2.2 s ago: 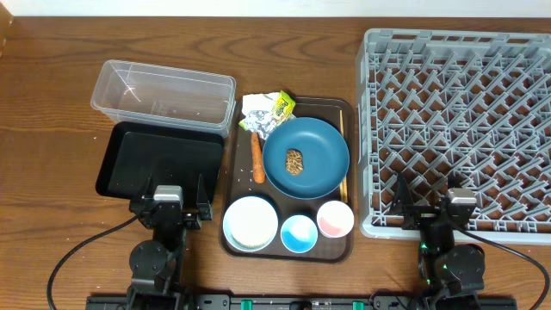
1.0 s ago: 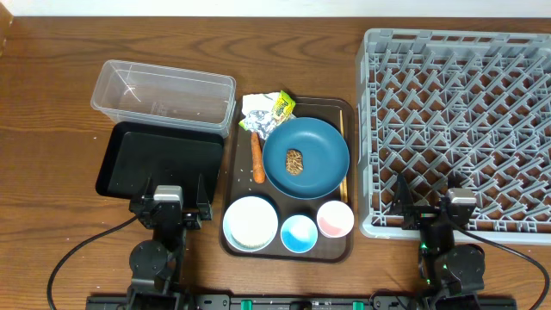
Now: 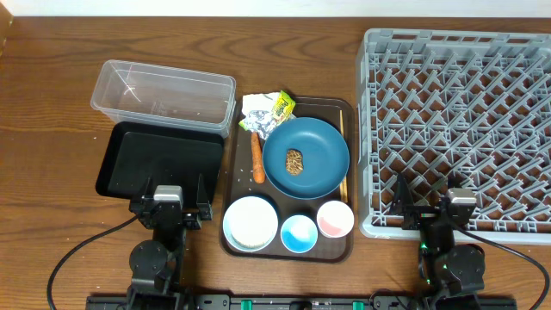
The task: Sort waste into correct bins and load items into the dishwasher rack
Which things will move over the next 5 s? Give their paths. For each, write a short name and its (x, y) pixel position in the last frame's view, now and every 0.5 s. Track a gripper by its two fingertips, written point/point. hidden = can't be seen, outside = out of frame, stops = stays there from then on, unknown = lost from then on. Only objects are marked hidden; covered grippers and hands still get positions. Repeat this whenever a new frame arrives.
light blue cup: (299, 233) (299, 233) (299, 233) (299, 233) (299, 233) (299, 233) (299, 233) (298, 233) (299, 219) (283, 159) (276, 125)
robot's left gripper: (152, 177)/(198, 176) (152, 176)/(198, 175) (167, 168)/(212, 175) (160, 140)/(210, 147) (219, 114)/(259, 124) (242, 171)/(282, 185) (281, 209)/(304, 230) (282, 217)/(295, 230) (282, 223)/(283, 224) (263, 135)/(264, 136) (269, 113)/(269, 113)
robot's right gripper: (400, 174)/(446, 175) (400, 174)/(446, 175) (401, 171)/(447, 170) (413, 147)/(468, 143) (383, 119)/(431, 115) (367, 119)/(411, 113) (367, 113)/(411, 112) (368, 120)/(411, 120) (368, 121)/(411, 121) (362, 117)/(401, 114) (319, 141)/(328, 111)

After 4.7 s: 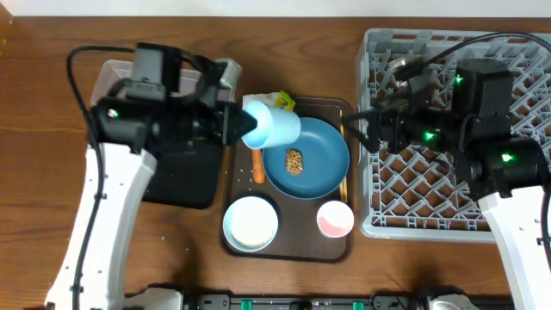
light blue cup: (272, 126) (279, 124) (285, 123) (298, 119) (339, 107) (380, 96) (440, 144) (487, 182) (481, 183) stops
robot's left gripper: (254, 123)/(255, 123) (279, 117)/(279, 117) (287, 123)/(287, 123) (287, 123)/(287, 123) (285, 121)/(288, 122) (276, 114)/(281, 115) (276, 113)/(280, 115) (275, 113)/(281, 115) (275, 113)/(281, 115) (262, 137)/(293, 142) (283, 178)/(308, 197)
robot's right gripper: (340, 120)/(365, 104) (306, 147)/(311, 116) (292, 142)/(304, 105) (301, 148)/(301, 110) (295, 144)/(300, 121) (383, 115)/(404, 110) (500, 159)/(518, 178) (484, 176)/(501, 196) (477, 166)/(502, 195) (471, 122)/(504, 141) (466, 112)/(496, 136)

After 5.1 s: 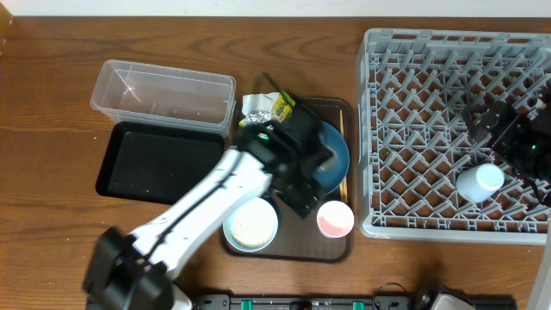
pink cup: (335, 219) (331, 220) (327, 217) (294, 115) (305, 114) (307, 115) (309, 117) (314, 116) (374, 108) (489, 128) (546, 168)
robot's left gripper: (291, 187)/(315, 207) (313, 213)/(321, 223) (316, 204)/(316, 205) (280, 113)/(281, 113) (293, 111)/(293, 112) (296, 112)/(296, 112) (300, 115)/(300, 115) (302, 116)/(302, 116) (283, 104)/(290, 108) (276, 101)/(284, 103) (275, 101)/(284, 103)
robot's right gripper: (466, 112)/(496, 137) (463, 116)/(493, 142) (461, 118)/(492, 144) (408, 123)/(430, 123) (331, 153)/(340, 116) (325, 150)/(332, 104) (324, 144)/(327, 94) (312, 140)/(311, 111) (371, 111)/(383, 96) (507, 136)/(530, 155) outside

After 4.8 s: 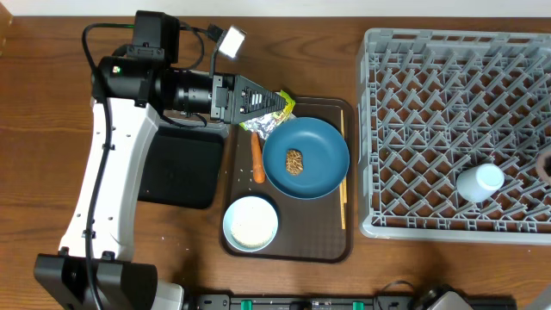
pink cup: (548, 166) (542, 170) (537, 176) (536, 185) (538, 184) (534, 184) (529, 184) (526, 187) stops
robot's left gripper: (275, 101)/(284, 103) (275, 101)/(284, 104) (275, 101)/(284, 103) (275, 101)/(284, 104) (275, 102)/(284, 104) (272, 107)/(284, 108) (272, 107)/(284, 108) (246, 119)/(283, 130) (248, 139)/(281, 149) (237, 175)/(266, 184) (255, 153)/(278, 160)
robot's right gripper: outside (546, 177)/outside (540, 165)/(549, 189) (544, 179)/outside (543, 169)/outside (541, 170)/outside (533, 151)/(546, 183) (484, 118)/(512, 134) (478, 115)/(505, 133) stops

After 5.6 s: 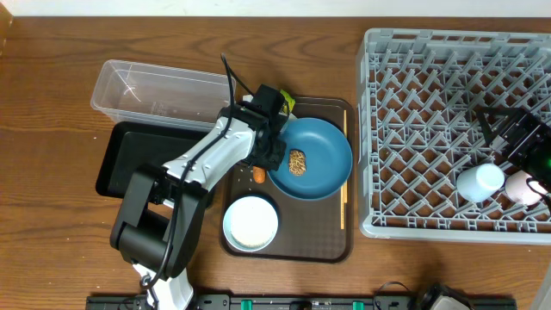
blue plate: (309, 158) (309, 164) (307, 170) (308, 171) (309, 170) (309, 166) (244, 150) (169, 153) (144, 157) (139, 151) (134, 145)
brown food scrap: (297, 162) (297, 166) (294, 168) (296, 168) (299, 168) (298, 164) (254, 158) (192, 168) hidden hidden hidden
robot's left gripper: (266, 160)/(270, 161) (268, 156)/(273, 158) (269, 160)/(270, 161) (271, 147)/(272, 147) (274, 161)/(279, 162) (276, 162)/(277, 162) (201, 131)/(202, 131) (107, 150)/(108, 150) (117, 156)/(118, 157) (106, 142)/(107, 142) (114, 136)/(115, 136)
robot's right gripper: (480, 111)/(507, 131) (481, 111)/(507, 131) (481, 111)/(507, 131) (483, 111)/(510, 131) (483, 111)/(510, 131) (484, 112)/(511, 132) (484, 111)/(512, 132) (487, 108)/(514, 129) (487, 107)/(515, 128) (489, 104)/(518, 125) (492, 101)/(519, 122)

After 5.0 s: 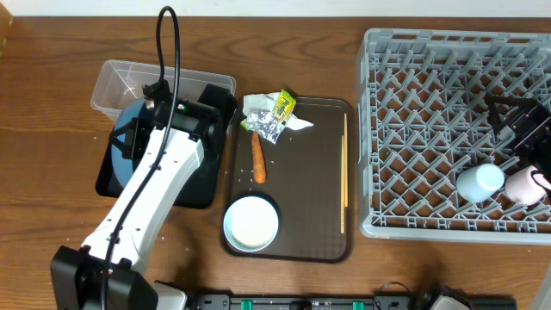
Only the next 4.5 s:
blue plate: (134, 145) (232, 96) (304, 108) (321, 119) (467, 75) hidden hidden (516, 85) (498, 88) hidden
robot's left gripper: (114, 136)/(115, 136) (184, 99)/(186, 98) (252, 102)/(253, 102) (243, 101)/(291, 112) (241, 100)/(290, 111) (240, 102)/(289, 113) (238, 104)/(287, 115) (238, 104)/(287, 114) (236, 111)/(285, 121) (235, 113)/(284, 124)
robot's right gripper: (492, 101)/(519, 122) (419, 103)/(447, 101) (344, 114)/(365, 99) (360, 99)/(361, 99) (537, 85)/(537, 85) outside outside (526, 69)/outside (465, 82)/(506, 63) (451, 68)/(503, 58)

